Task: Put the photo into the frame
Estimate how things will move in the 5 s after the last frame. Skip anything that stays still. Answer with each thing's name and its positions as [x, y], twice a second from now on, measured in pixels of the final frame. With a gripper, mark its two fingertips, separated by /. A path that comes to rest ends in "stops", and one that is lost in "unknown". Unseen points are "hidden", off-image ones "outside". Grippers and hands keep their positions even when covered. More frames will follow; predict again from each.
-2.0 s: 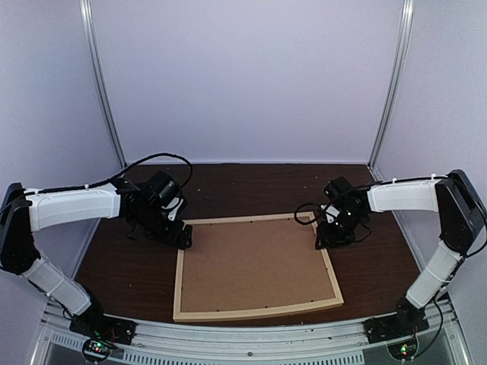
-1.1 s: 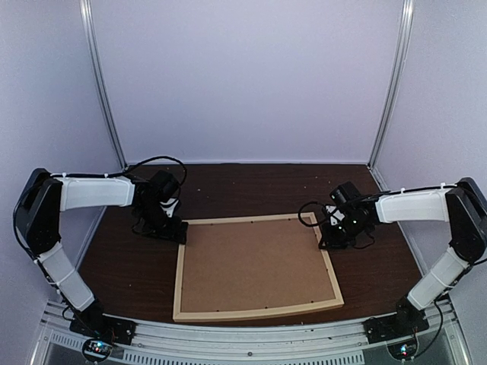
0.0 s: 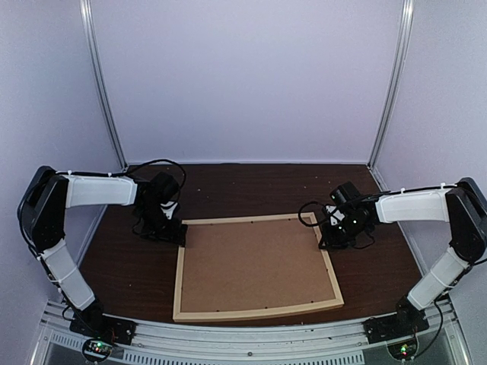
robot's left gripper: [159, 241]/[184, 245] [161, 243]/[186, 246] [170, 246]/[195, 249] [153, 253]/[180, 258] [145, 275]/[173, 282] [148, 279]/[176, 287] [153, 280]/[181, 288] [160, 282]/[188, 290] [169, 281]/[197, 290] [162, 270]/[190, 281] [152, 273]/[180, 285]

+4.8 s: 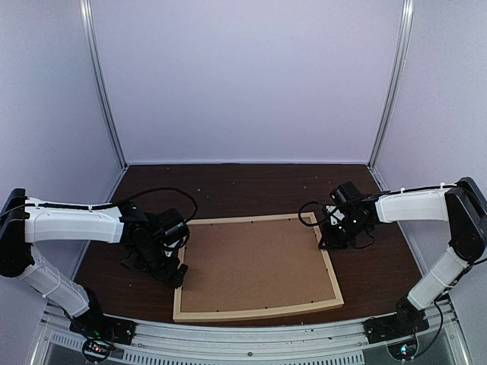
robot's left gripper: [152, 271]/[181, 284] [153, 274]/[181, 287] [158, 278]/[186, 289] [173, 271]/[198, 282] [190, 269]/[213, 285] [170, 253]/[196, 265] [168, 258]/[185, 262] [178, 261]/[187, 263] stops
robot's right gripper: [320, 248]/[324, 248] [320, 248]/[324, 248] [320, 248]/[324, 248] [320, 248]/[324, 249] [320, 248]/[324, 248] [320, 247]/[324, 247] [320, 247]/[328, 247] [321, 246]/[332, 246] [319, 235]/[331, 234] stops

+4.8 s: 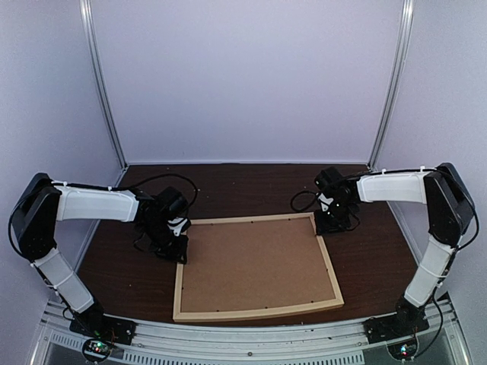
robot's left gripper: [178, 261]/[186, 263] [178, 261]/[187, 263] [178, 261]/[187, 263] [178, 261]/[187, 263] [177, 261]/[187, 263] [177, 261]/[187, 263] [178, 260]/[188, 262] [178, 260]/[188, 262] [178, 260]/[188, 262] [175, 256]/[192, 259] [165, 235]/[192, 241]
robot's right gripper: [317, 233]/[328, 232] [316, 234]/[327, 232] [315, 234]/[325, 232] [309, 235]/[320, 233] [316, 229]/[329, 228] [335, 262]/[347, 260] [331, 268]/[343, 265] [328, 269]/[340, 267] [322, 271]/[335, 268] [321, 269]/[334, 266] [327, 282]/[339, 279]

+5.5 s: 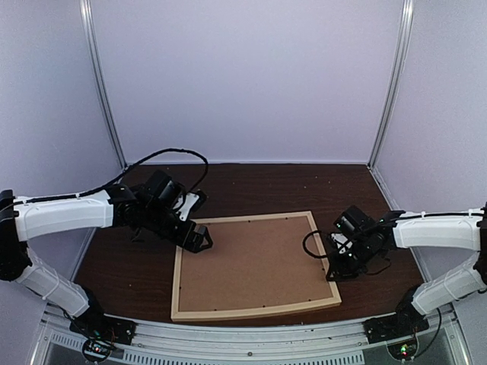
wooden picture frame with cat photo: [251, 264] [237, 252] [229, 242] stops
robot's left gripper: [189, 235]/[212, 245] [244, 262]/[254, 286] [262, 269]/[265, 291] [266, 274]/[267, 280] [265, 275]/[265, 279] [269, 268]/[269, 270] [271, 257]/[274, 270] [266, 270]/[268, 285] [270, 273]/[270, 281] stops
robot's right gripper: [327, 279]/[333, 279] [307, 258]/[312, 258] [301, 250]/[308, 251] [311, 251]/[322, 253] [311, 254]/[327, 259] [303, 254]/[318, 263] [298, 253]/[312, 263] stops

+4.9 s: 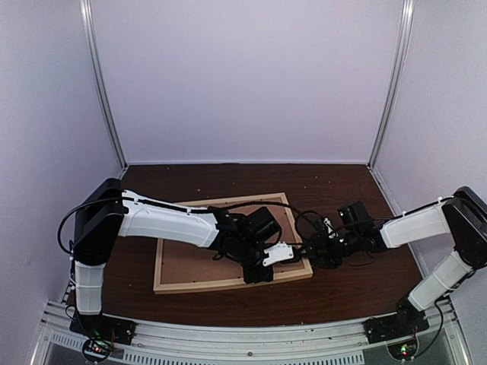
wooden picture frame with cat photo: [228, 242] [228, 242] [228, 242] [228, 242] [229, 241] [229, 241] [229, 239] [228, 237] [228, 235] [229, 230] [229, 226]
robot's left gripper: [270, 274]/[271, 279] [272, 270]/[272, 271] [271, 260]/[274, 273] [256, 256]/[263, 282] [247, 260]/[254, 287] [245, 260]/[250, 289] [239, 253]/[241, 287] [241, 247]/[241, 280] [238, 251]/[237, 274] [235, 250]/[236, 263] [237, 239]/[238, 252]
robot's right gripper: [297, 255]/[309, 263] [298, 257]/[310, 265] [298, 257]/[310, 264] [304, 263]/[313, 263] [304, 263]/[308, 262] [305, 260]/[310, 260] [306, 254]/[311, 254] [306, 251]/[310, 251] [305, 252]/[309, 252] [304, 247]/[308, 247] [299, 234]/[315, 235]

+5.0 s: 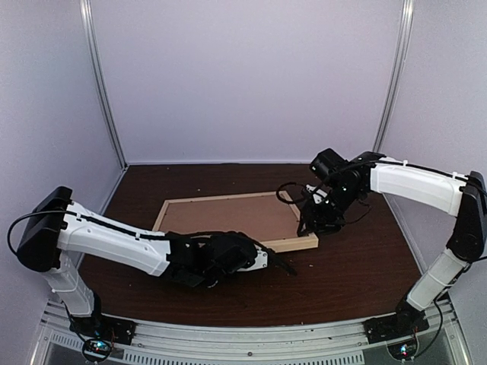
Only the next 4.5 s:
wooden picture frame with cat photo: [229, 226] [233, 219] [232, 203] [225, 180] [218, 200] [214, 218] [218, 229] [218, 239] [223, 237] [240, 224]
robot's left gripper: [237, 239]/[238, 252] [245, 221]/[245, 231] [251, 190]/[252, 201] [225, 155]/[229, 165] [204, 169]/[207, 178] [216, 179]/[217, 187] [224, 188]/[225, 196] [223, 196]/[222, 205] [229, 179]/[231, 197] [199, 135]/[215, 165]
robot's right gripper: [299, 234]/[315, 235] [326, 180]/[342, 183] [344, 165]/[360, 169] [355, 159]/[374, 163] [345, 158]/[360, 157] [314, 169]/[323, 155] [300, 190]/[304, 174] [301, 203]/[301, 195] [303, 208]/[305, 202] [308, 199]/[311, 196]

